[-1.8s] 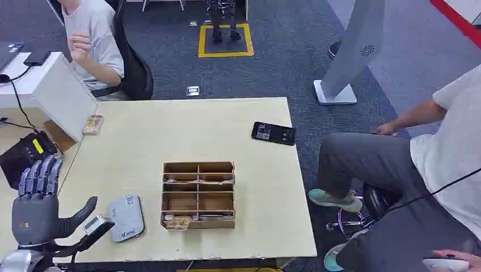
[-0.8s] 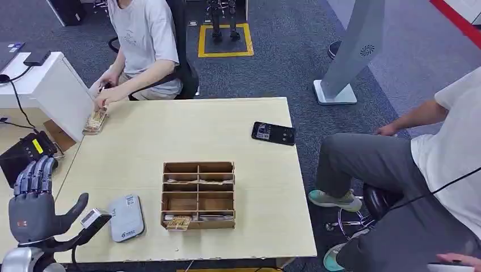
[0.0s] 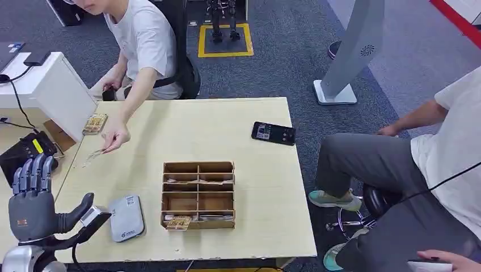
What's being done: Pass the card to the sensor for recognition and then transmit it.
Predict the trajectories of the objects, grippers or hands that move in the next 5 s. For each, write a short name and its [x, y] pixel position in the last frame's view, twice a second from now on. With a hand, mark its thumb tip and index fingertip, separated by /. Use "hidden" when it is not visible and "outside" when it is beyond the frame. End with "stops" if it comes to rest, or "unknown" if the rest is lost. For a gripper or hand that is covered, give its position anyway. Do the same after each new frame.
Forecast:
gold printed card: [93, 157] [73, 179] [77, 184] [81, 189] [73, 183] [77, 184] [84, 188] [99, 200] [111, 209] stops
dark handheld smartphone: [109, 94] [107, 96] [106, 97] [106, 97] [106, 97] [89, 81] [79, 67] [82, 60] [84, 59] hidden hidden
white computer mouse: [431, 267] [428, 270] hidden hidden hidden hidden [457, 253] [441, 253] [430, 253] hidden hidden
five-fingered robot hand: [91, 194]/[50, 157] [92, 192]/[50, 156] [88, 195]/[52, 156] [83, 199]/[53, 157] [68, 186]/[69, 180] [77, 187]/[73, 180] [86, 192]/[79, 183] [101, 203]/[93, 194] [113, 212]/[106, 202] [113, 214]/[105, 205] [113, 216]/[105, 207]
left person's left hand: [104, 147]/[102, 153] [88, 165]/[88, 169] [91, 169]/[92, 173] [93, 174]/[95, 177] [84, 174]/[87, 177] [108, 148]/[109, 157] [106, 86]/[103, 93] [74, 12]/[67, 9] [56, 5]/[46, 1] [40, 9]/[30, 4] [24, 12]/[14, 6]
left person's right hand: [114, 89]/[104, 90] [110, 92]/[101, 95] [109, 93]/[101, 95] [108, 94]/[101, 96] [109, 94]/[102, 96] [89, 77]/[87, 82] [78, 61]/[75, 69] [81, 53]/[72, 61] [82, 53]/[73, 60] outside outside
right person's left hand: [425, 270]/[418, 253] [422, 271]/[415, 258] [423, 271]/[415, 262] [425, 271]/[415, 265] [431, 271]/[423, 264] [451, 253]/[436, 260] [455, 242]/[438, 257] [437, 243]/[423, 257] [425, 243]/[413, 258] outside outside

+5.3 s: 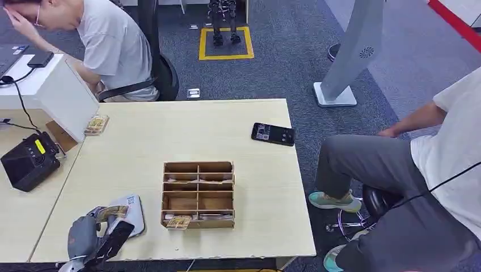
gold printed card: [110, 213] [103, 222] [113, 219] [36, 157] [62, 120] [73, 119] [84, 118] [93, 116] hidden [93, 127] [92, 128]
light gray card reader: [126, 218] [147, 201] [158, 188] stops
wooden compartment organizer: [198, 195] [203, 194] stops
white computer mouse: hidden [425, 261] [472, 249] [458, 214] [383, 167] [401, 170] [420, 173] [442, 170] [465, 151] [444, 162] [431, 165]
five-fingered robot hand: [113, 217]/[104, 208] [105, 225]/[96, 217] [115, 225]/[104, 217] [44, 162]/[34, 154] [58, 124]/[55, 116] [70, 124]/[54, 104] [82, 123]/[53, 92] [99, 132]/[65, 88] [136, 175]/[126, 121] [176, 208]/[181, 152] [186, 206]/[189, 159]
left person's left hand: [15, 14]/[4, 8] [70, 8]/[63, 3] [104, 17]/[104, 12] [104, 21]/[100, 13] [105, 25]/[104, 18] [101, 51]/[99, 51] [98, 78]/[94, 83] [94, 101]/[88, 110] [93, 108]/[87, 117] [97, 113]/[99, 122] [91, 119]/[92, 129]
left person's right hand: outside [107, 99]/[101, 102] [112, 100]/[104, 103] [110, 98]/[102, 102] [110, 98]/[103, 102] outside outside outside outside [81, 77]/[74, 76] [51, 43]/[39, 43]
right person's left hand: outside [422, 255]/[404, 264] [470, 237]/[447, 249] [456, 201]/[434, 213] [389, 161]/[362, 166] [408, 163]/[380, 168] [426, 166]/[398, 169] [447, 162]/[421, 165] [470, 143]/[450, 144] [448, 158]/[423, 157] [435, 161]/[411, 161]

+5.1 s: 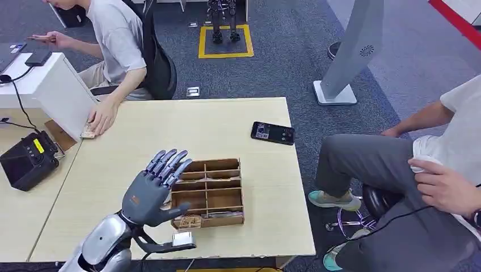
dark handheld smartphone: [41, 38] [47, 38] [49, 38] [53, 40] [56, 41] stops
white computer mouse: [428, 165] [421, 163] [414, 156] [408, 156] [401, 156] [399, 152] [397, 150] [392, 150] [388, 151] [390, 150] [392, 149]
five-fingered robot hand: [188, 206]/[191, 161] [181, 200]/[192, 162] [181, 203]/[193, 164] [182, 202]/[193, 162] [184, 200]/[193, 161] [186, 198]/[193, 157] [191, 198]/[195, 155] [193, 196]/[198, 154] [193, 195]/[198, 152] [193, 194]/[198, 154] [193, 185]/[197, 162]
left person's left hand: [89, 120]/[90, 131] [87, 120]/[87, 131] [88, 119]/[95, 132] [92, 115]/[93, 128] [95, 111]/[90, 123] [88, 122]/[92, 130] [85, 128]/[91, 132] [86, 130]/[94, 129] [87, 132]/[99, 125] stops
left person's right hand: [45, 36]/[32, 37] [50, 34]/[37, 35] [52, 36]/[37, 36] stops
right person's left hand: [432, 162]/[409, 162] [426, 159]/[402, 160] [420, 154]/[396, 153] [414, 153]/[389, 153] [408, 153]/[383, 153] [408, 150]/[381, 149] [405, 147]/[379, 147] [401, 147]/[375, 148] [398, 148]/[372, 150] [401, 147]/[375, 149] [403, 147]/[377, 149]

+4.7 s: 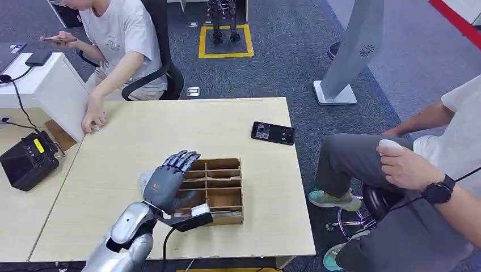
gold printed card: hidden hidden [180, 172] [118, 123] [103, 113] [104, 115] [106, 118] [109, 121] [105, 119] [98, 115] [98, 115]
dark handheld smartphone: [58, 39] [56, 38] [55, 38] [55, 42] hidden hidden hidden hidden [45, 30] stops
white computer mouse: [392, 149] [393, 149] hidden hidden hidden hidden [375, 165] hidden hidden hidden hidden
five-fingered robot hand: [194, 193]/[199, 156] [192, 179]/[195, 167] [186, 171]/[190, 164] [114, 117]/[121, 110] [99, 107]/[105, 100] [103, 110]/[107, 105] [107, 114]/[107, 106] [113, 119]/[102, 96] [96, 133]/[68, 97] [65, 149]/[23, 108] outside
left person's left hand: [86, 131]/[99, 125] [86, 130]/[100, 125] [85, 128]/[99, 124] [89, 113]/[94, 119] [99, 111]/[102, 119] [109, 113]/[113, 120] [118, 115]/[123, 121] [119, 117]/[123, 123] [112, 114]/[112, 122] [101, 110]/[96, 119] [104, 112]/[98, 119]
left person's right hand: [54, 36]/[41, 38] [53, 35]/[39, 36] [54, 35]/[38, 36] [54, 39]/[38, 41] outside outside outside outside [50, 27]/[30, 30] [50, 22]/[31, 25] [52, 23]/[34, 26]
right person's left hand: [402, 147]/[377, 149] [403, 147]/[378, 149] outside outside outside outside [381, 156]/[355, 170] outside outside outside outside

